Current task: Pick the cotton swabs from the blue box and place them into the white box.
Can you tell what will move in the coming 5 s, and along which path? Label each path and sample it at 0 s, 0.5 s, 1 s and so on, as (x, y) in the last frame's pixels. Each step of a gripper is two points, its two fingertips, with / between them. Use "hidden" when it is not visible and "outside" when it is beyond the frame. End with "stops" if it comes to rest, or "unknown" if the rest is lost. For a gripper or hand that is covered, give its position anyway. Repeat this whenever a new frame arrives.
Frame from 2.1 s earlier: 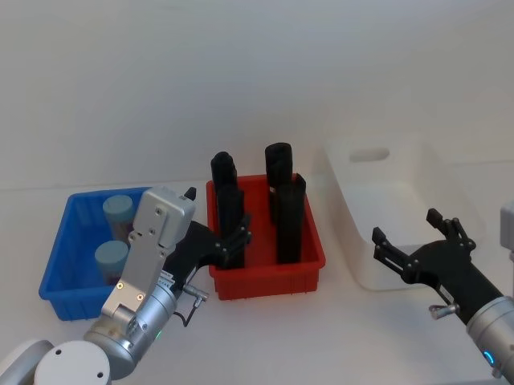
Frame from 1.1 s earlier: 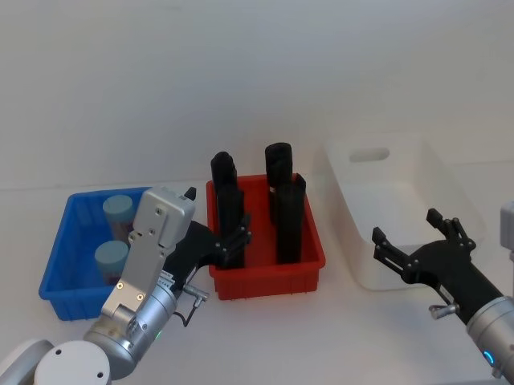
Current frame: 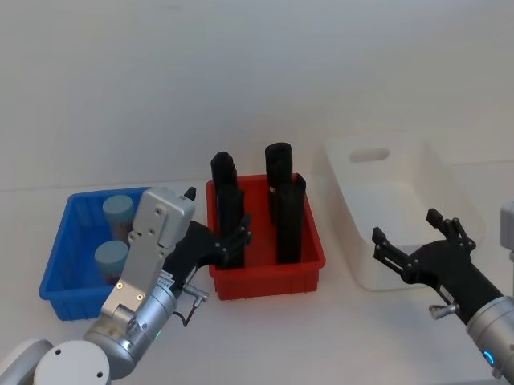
cotton swab jar with light blue lid: (114, 263) (114, 263) (114, 263) (114, 263) (114, 263) (114, 263) (113, 262) (114, 255) (115, 248) (119, 246) (122, 238)
left gripper: (192, 191)/(247, 217) (169, 188)/(225, 211) (127, 201)/(181, 213) (100, 215)/(153, 226) (90, 229)/(141, 238) (85, 238)/(135, 248) (89, 244)/(129, 249) (93, 238)/(130, 244) (96, 230)/(131, 238) (101, 228)/(136, 236) (104, 217)/(138, 227)

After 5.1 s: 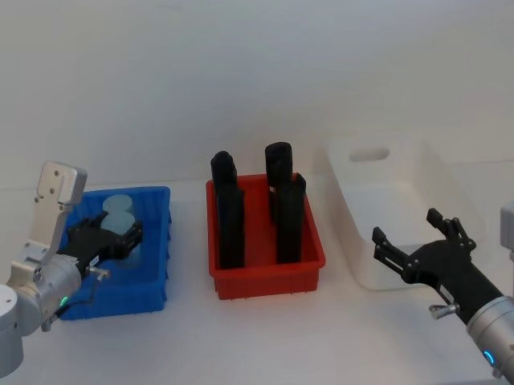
cotton swab jar with light blue lid: (122, 237) (140, 226) (158, 216) (175, 212) (192, 212) (209, 213) (233, 222) (250, 229) (255, 232) stops
left gripper: (104, 215)/(139, 225) (123, 203)/(156, 215) (142, 191)/(174, 205) (160, 185)/(190, 201) (179, 182)/(206, 202) (198, 180)/(222, 204) (223, 187)/(247, 214) (239, 194)/(263, 223) (245, 196)/(268, 226) (247, 197)/(269, 228) (249, 198)/(271, 229)
right gripper: (377, 232)/(432, 213) (377, 232)/(432, 213) (377, 232)/(432, 213) (377, 232)/(432, 213) (377, 232)/(432, 213) (377, 232)/(432, 213) (377, 232)/(432, 213) (377, 232)/(432, 213) (358, 239)/(411, 216) (327, 252)/(376, 221) (298, 263)/(343, 226)

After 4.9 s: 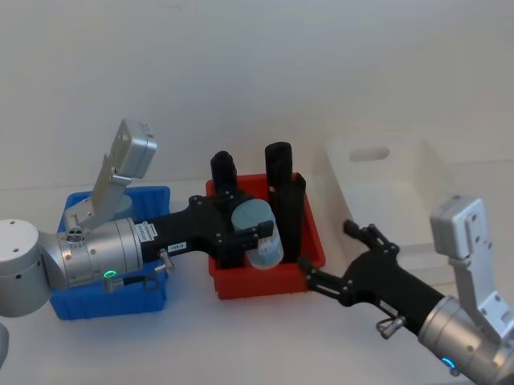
cotton swab jar with light blue lid: (258, 234) (258, 234) (258, 234) (258, 234) (258, 234) (258, 234) (255, 233) (253, 232) (269, 229) (315, 217) (368, 195)
right gripper: (302, 261)/(348, 225) (282, 268)/(326, 230) (263, 275)/(304, 235) (248, 278)/(286, 236) (249, 269)/(288, 227) (241, 260)/(279, 221) (237, 255)/(271, 223) (237, 252)/(269, 227) (252, 246)/(284, 224) (297, 231)/(333, 214) (348, 208)/(388, 197)

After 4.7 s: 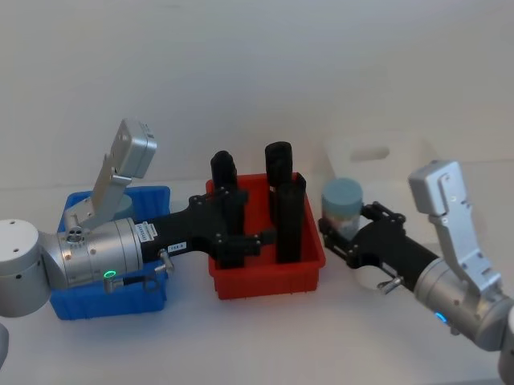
cotton swab jar with light blue lid: (341, 209) (386, 186) (398, 182) (378, 218) (372, 227) stops
left gripper: (245, 195)/(273, 236) (245, 195)/(273, 236) (245, 195)/(273, 236) (245, 195)/(273, 236) (244, 195)/(273, 236) (242, 194)/(274, 235) (240, 194)/(274, 235) (234, 193)/(272, 233) (226, 192)/(269, 231) (215, 192)/(264, 227) (203, 192)/(255, 221)
right gripper: (323, 223)/(363, 209) (365, 198)/(405, 189) (378, 193)/(416, 186) (368, 205)/(405, 192) (366, 204)/(406, 189) (367, 200)/(410, 184) (368, 196)/(414, 178) (371, 207)/(421, 189) (375, 221)/(428, 203) (377, 231)/(432, 213) (377, 232)/(432, 213)

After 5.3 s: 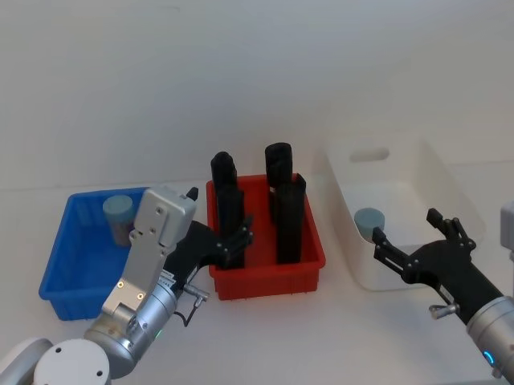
black roll of bags: (290, 221) (290, 221) (290, 221) (290, 221) (290, 221) (290, 221) (290, 221) (289, 220) (288, 211) (297, 181) (326, 154)
right gripper: (377, 232)/(432, 213) (377, 232)/(432, 213) (369, 230)/(423, 210) (343, 223)/(392, 199) (318, 217)/(361, 191) (298, 220)/(337, 191) (281, 222)/(315, 192) (273, 216)/(300, 195) (275, 203)/(301, 186) (288, 177)/(314, 157) (316, 151)/(345, 132)

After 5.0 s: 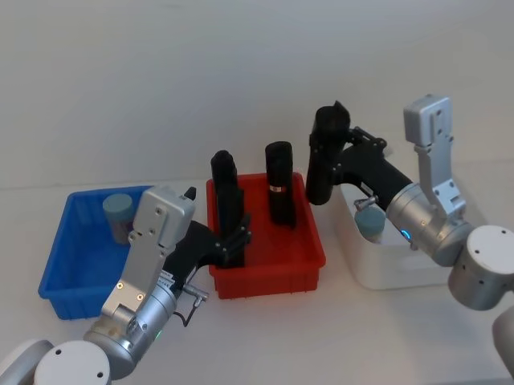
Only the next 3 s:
black roll of bags: (326, 154) (369, 155) (401, 176) (411, 198) (404, 221) (394, 221) (394, 223)
right gripper: (316, 151)/(345, 132) (356, 150)/(388, 133) (387, 169)/(418, 154) (396, 187)/(427, 172) (390, 187)/(438, 172) stops

